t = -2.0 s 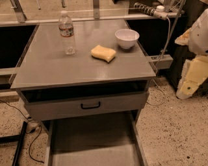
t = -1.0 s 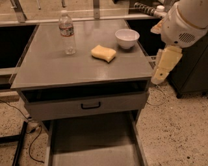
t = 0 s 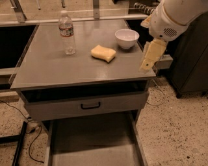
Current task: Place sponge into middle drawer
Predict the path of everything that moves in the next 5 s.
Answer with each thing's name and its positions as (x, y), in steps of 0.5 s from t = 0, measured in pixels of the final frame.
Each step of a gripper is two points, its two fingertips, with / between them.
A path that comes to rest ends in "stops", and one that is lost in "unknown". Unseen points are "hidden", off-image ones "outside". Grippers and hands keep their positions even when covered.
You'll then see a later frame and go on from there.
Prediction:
robot gripper: (143, 71)/(141, 24) (134, 68)/(138, 25) (123, 64)/(130, 27) (114, 65)/(123, 34) (108, 66)/(116, 39) (105, 66)/(114, 41) (103, 67)/(112, 42) (102, 65)/(108, 48) (102, 63)/(106, 51) (103, 62)/(106, 51) (103, 61)/(106, 51)

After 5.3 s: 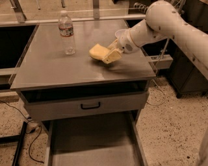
yellow sponge: (102, 53) (109, 57) (119, 67) (127, 81) (131, 92) (129, 101) (123, 110) (118, 120) (113, 129) (112, 130) (109, 136)
robot gripper: (104, 61)/(107, 50) (112, 66)/(114, 52) (122, 77)/(124, 61) (130, 93)/(132, 75) (134, 104)/(136, 86) (132, 112)/(134, 96) (125, 122)/(127, 106) (120, 131)/(122, 116) (115, 140)/(117, 124) (114, 141)/(116, 126) (110, 146)/(113, 131)

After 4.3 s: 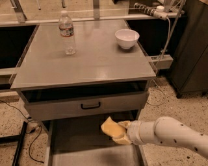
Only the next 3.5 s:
yellow sponge: (113, 129) (110, 134) (105, 138) (101, 139) stops
robot gripper: (115, 140)/(117, 124) (111, 144)/(114, 129) (106, 148)/(109, 134) (102, 149)/(105, 136) (100, 149)/(104, 136) stops

